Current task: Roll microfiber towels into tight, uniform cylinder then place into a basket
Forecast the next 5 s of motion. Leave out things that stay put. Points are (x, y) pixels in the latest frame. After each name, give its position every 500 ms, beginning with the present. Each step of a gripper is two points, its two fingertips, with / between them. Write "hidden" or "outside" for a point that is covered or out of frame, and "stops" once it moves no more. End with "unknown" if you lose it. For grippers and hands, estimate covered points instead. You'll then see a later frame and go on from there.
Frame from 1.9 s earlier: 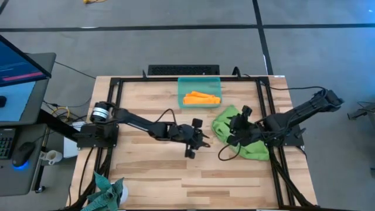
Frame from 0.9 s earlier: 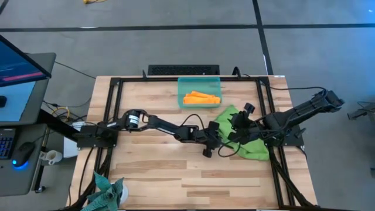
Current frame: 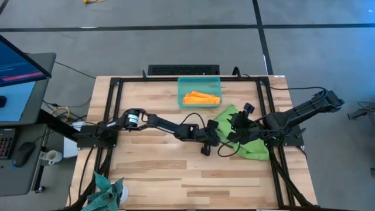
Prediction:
green microfiber towel: (240, 135) (233, 137) (219, 141) (204, 148) (197, 138) (193, 137) (190, 130) (187, 127) (185, 128) (185, 129) (187, 132)
robot's left gripper: (220, 140)/(220, 140) (209, 141)/(209, 141) (187, 142)/(187, 142) (191, 121)/(191, 121) (190, 110)/(190, 110) (187, 107)/(187, 107) (185, 97)/(185, 97) (183, 97)/(183, 97) (173, 104)/(173, 104) (168, 106)/(168, 106) (168, 107)/(168, 107)
robot's right gripper: (227, 119)/(229, 115) (226, 122)/(228, 118) (221, 132)/(223, 128) (212, 142)/(213, 137) (207, 149)/(207, 144) (201, 156)/(202, 147) (185, 148)/(189, 140) (183, 146)/(187, 139) (174, 145)/(177, 139) (175, 141)/(175, 140) (180, 146)/(180, 146)

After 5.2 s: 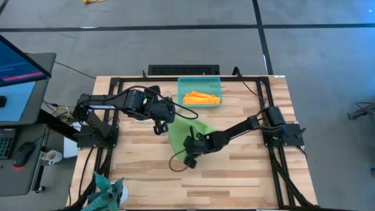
green microfiber towel: (187, 134) (194, 139) (194, 142) (194, 142) (194, 142) (194, 142) (194, 143) (193, 145) (192, 154) (191, 157) (194, 164)
robot's left gripper: (165, 109)/(165, 109) (167, 127)/(167, 127) (165, 136)/(165, 136) (166, 136)/(166, 136) (165, 136)/(165, 136) (165, 136)/(165, 136) (165, 136)/(165, 136) (168, 137)/(168, 137) (161, 141)/(161, 141) (160, 133)/(160, 133) (158, 149)/(158, 149)
robot's right gripper: (189, 154)/(189, 154) (212, 151)/(212, 150) (214, 160)/(214, 159) (208, 171)/(208, 165) (208, 169)/(208, 160) (207, 161)/(207, 158) (209, 158)/(209, 158) (215, 159)/(215, 159) (222, 155)/(222, 155) (224, 155)/(224, 155) (233, 170)/(233, 170)

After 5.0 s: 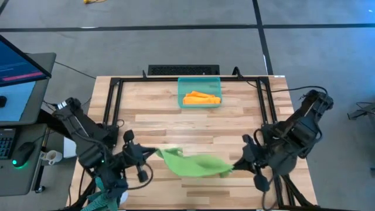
green microfiber towel: (194, 164) (196, 193) (196, 192) (196, 181) (196, 169) (195, 177) (197, 168) (198, 160) (199, 160) (200, 158) (198, 146)
robot's left gripper: (158, 149)/(158, 149) (156, 180)/(156, 180) (159, 175)/(159, 175) (162, 133)/(162, 133) (162, 150)/(162, 150) (160, 162)/(160, 162) (163, 145)/(163, 145) (163, 130)/(163, 130) (174, 146)/(174, 146) (166, 138)/(166, 138) (165, 130)/(165, 130)
robot's right gripper: (233, 170)/(233, 170) (238, 189)/(238, 188) (233, 185)/(233, 185) (232, 144)/(232, 143) (232, 160)/(232, 160) (236, 169)/(236, 168) (236, 149)/(236, 149) (234, 142)/(234, 142) (235, 140)/(235, 139) (232, 143)/(232, 143) (227, 136)/(227, 136)

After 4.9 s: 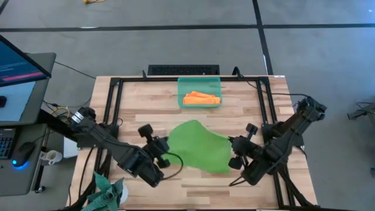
green microfiber towel: (199, 148) (192, 141) (199, 164) (198, 162) (196, 160) (195, 158) (194, 160) (193, 161) (193, 163) stops
robot's left gripper: (168, 136)/(168, 136) (162, 128)/(162, 128) (163, 138)/(163, 138) (155, 177)/(155, 177) (152, 159)/(152, 159) (156, 136)/(156, 136) (159, 128)/(159, 128) (158, 146)/(158, 146) (157, 161)/(157, 161) (157, 165)/(157, 165) (157, 170)/(157, 170)
robot's right gripper: (228, 138)/(228, 138) (227, 143)/(227, 142) (236, 163)/(236, 163) (242, 183)/(242, 183) (237, 166)/(237, 166) (232, 144)/(233, 143) (227, 136)/(227, 136) (226, 152)/(226, 152) (228, 165)/(229, 164) (230, 170)/(231, 169) (231, 173)/(231, 173)

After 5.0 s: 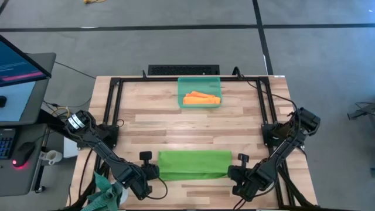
green microfiber towel: (195, 165) (194, 166) (194, 166) (194, 166) (194, 166) (194, 167) (199, 161) (203, 155) stops
robot's left gripper: (157, 170)/(157, 170) (156, 171)/(156, 171) (154, 173)/(154, 179) (164, 165)/(164, 172) (171, 157)/(172, 163) (163, 164)/(164, 170) (160, 174)/(161, 180) (169, 157)/(170, 164) (173, 155)/(175, 161) (171, 162)/(173, 168) (165, 174)/(167, 180)
robot's right gripper: (231, 173)/(231, 173) (231, 175)/(231, 172) (233, 178)/(234, 172) (227, 175)/(228, 169) (219, 166)/(221, 162) (223, 163)/(225, 160) (225, 154)/(227, 150) (226, 141)/(229, 137) (202, 155)/(204, 151) (205, 155)/(207, 151) (206, 154)/(209, 150)

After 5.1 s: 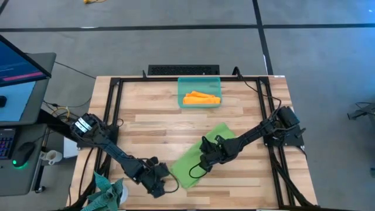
green microfiber towel: (204, 155) (211, 156) (211, 156) (211, 156) (211, 156) (211, 156) (211, 156) (206, 151) (202, 154) (199, 154) (197, 150)
robot's left gripper: (163, 178)/(164, 184) (176, 163)/(177, 170) (190, 158)/(189, 165) (199, 152)/(198, 159) (199, 152)/(198, 158) (207, 153)/(206, 159) (203, 150)/(202, 155) (196, 144)/(198, 149) (192, 151)/(195, 156) (201, 137)/(203, 143) (192, 131)/(196, 135)
robot's right gripper: (206, 154)/(209, 150) (211, 155)/(213, 150) (229, 145)/(231, 142) (236, 132)/(240, 128) (233, 138)/(236, 136) (231, 137)/(233, 135) stops

